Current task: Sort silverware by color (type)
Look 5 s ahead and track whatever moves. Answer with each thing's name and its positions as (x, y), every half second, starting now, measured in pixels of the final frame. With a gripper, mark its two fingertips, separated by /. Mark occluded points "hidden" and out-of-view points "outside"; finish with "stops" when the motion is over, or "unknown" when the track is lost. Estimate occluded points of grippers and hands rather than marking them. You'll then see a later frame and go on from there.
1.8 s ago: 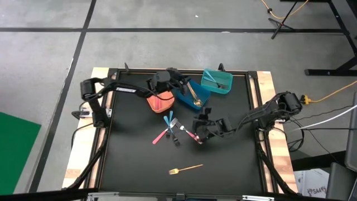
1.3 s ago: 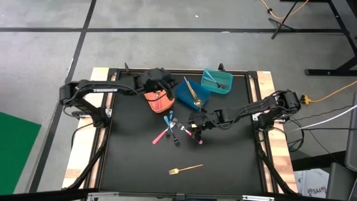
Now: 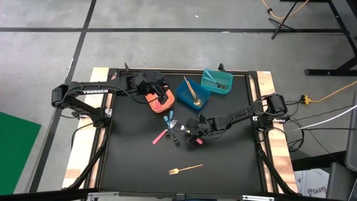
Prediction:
pink-handled fork: (189, 133) (189, 133) (189, 133) (190, 132) (190, 132) (188, 132) (188, 130) (188, 128) (185, 130) (182, 131) (182, 131)
robot's left gripper: (168, 85)/(170, 88) (167, 84)/(169, 87) (167, 84)/(169, 87) (167, 84)/(169, 87) (167, 84)/(169, 87) (161, 77)/(163, 81) (149, 79)/(151, 82) (145, 87)/(148, 90) (146, 93)/(148, 96) (146, 97)/(148, 101) (146, 98)/(148, 101)
robot's right gripper: (186, 133)/(188, 129) (186, 134)/(188, 130) (186, 134)/(188, 130) (187, 132)/(187, 132) (187, 132)/(187, 132) (186, 131)/(186, 131) (185, 128)/(185, 128) (183, 125)/(183, 125) (180, 121)/(180, 121) (180, 124)/(180, 124) (178, 130)/(178, 127)

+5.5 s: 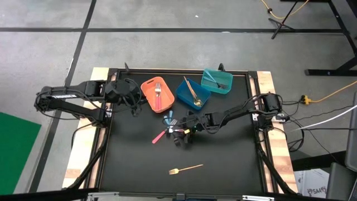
pink-handled fork: (182, 131) (182, 131) (182, 130) (182, 129) (182, 129) (177, 130) (166, 114) (163, 96) (163, 87) stops
robot's left gripper: (146, 98)/(148, 101) (147, 98)/(148, 101) (147, 97)/(148, 100) (146, 96)/(148, 99) (146, 96)/(148, 99) (146, 96)/(148, 99) (141, 90)/(143, 94) (137, 88)/(139, 91) stops
robot's right gripper: (177, 133)/(178, 127) (177, 134)/(177, 128) (176, 133)/(177, 127) (177, 130)/(177, 130) (177, 130)/(177, 130) (171, 130)/(171, 129) (161, 112)/(162, 111) (161, 90)/(162, 89) (161, 83)/(162, 83) (160, 87)/(161, 87) (160, 87)/(161, 87)

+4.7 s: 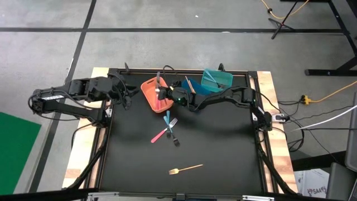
pink-handled fork: (162, 88) (162, 88) (157, 97) stops
robot's left gripper: (137, 88)/(139, 91) (137, 88)/(139, 91) (137, 88)/(139, 91) (137, 88)/(139, 91) (141, 90)/(143, 93) (147, 98)/(149, 102) (156, 104)/(158, 108) (164, 116)/(165, 120) (164, 122)/(165, 126) (165, 126)/(167, 129) (164, 130)/(166, 133)
robot's right gripper: (160, 87)/(161, 87) (160, 87)/(161, 87) (159, 87)/(162, 87) (159, 87)/(161, 86) (158, 86)/(161, 86) (159, 83)/(161, 81) (177, 82)/(180, 79) (195, 84)/(198, 80) (202, 90)/(204, 86) (203, 95)/(205, 92) (203, 96)/(205, 92)

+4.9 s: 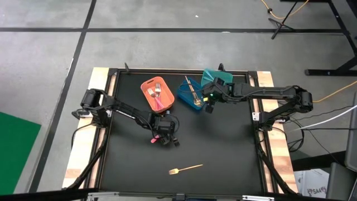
pink-handled fork: (164, 131) (164, 131) (164, 130) (162, 130) (156, 134) (146, 143) (137, 149) (133, 150) (139, 150) (160, 145) (170, 127)
blue-handled fork: (171, 131) (171, 131) (171, 131) (171, 131) (168, 132) (160, 143) (157, 149) stops
blue-handled fork: (168, 124) (168, 124) (168, 124) (168, 125) (165, 127) (158, 138) (156, 145) stops
robot's left gripper: (164, 130)/(166, 133) (164, 130)/(166, 133) (164, 130)/(165, 132) (163, 130)/(164, 132) (158, 132)/(159, 134) (146, 143)/(146, 144) (140, 151)/(140, 152) (132, 151)/(132, 152) (140, 151)/(140, 152) (161, 145)/(161, 146) (175, 125)/(175, 126)

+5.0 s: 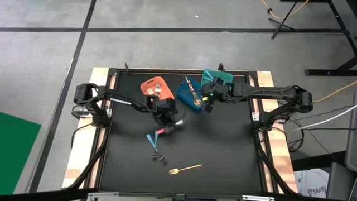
pink-handled fork: (170, 127) (165, 103) (160, 92) (156, 96) (157, 93) (157, 93) (157, 94) (157, 95) stops
robot's left gripper: (175, 125)/(175, 126) (167, 97)/(168, 98) (161, 91)/(162, 91) (156, 97)/(157, 97) (159, 94)/(161, 94) (158, 94)/(159, 94) (157, 94)/(160, 93) (157, 94)/(160, 93) (159, 96)/(162, 95) (164, 89)/(166, 89) (171, 86)/(173, 88)

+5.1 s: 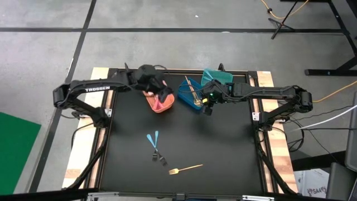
blue-handled fork: (156, 146) (156, 146) (156, 146) (156, 146) (156, 146) (156, 146) (156, 145) (156, 144) (159, 144) (172, 137) (189, 119)
robot's left gripper: (172, 90)/(174, 92) (170, 117)/(169, 121) (165, 134)/(162, 137) (160, 146)/(156, 149) (158, 143)/(155, 145) (158, 142)/(154, 144) (156, 143)/(155, 143) (156, 143)/(156, 143) (162, 145)/(162, 145) (175, 140)/(175, 140) (193, 121)/(193, 121)
robot's right gripper: (201, 100)/(202, 96) (201, 100)/(202, 96) (200, 99)/(202, 96) (200, 99)/(202, 96) (200, 99)/(202, 96) (200, 99)/(202, 96) (200, 99)/(202, 96) (200, 99)/(202, 96) (200, 99)/(202, 96) (203, 97)/(205, 93) (212, 93)/(214, 89)

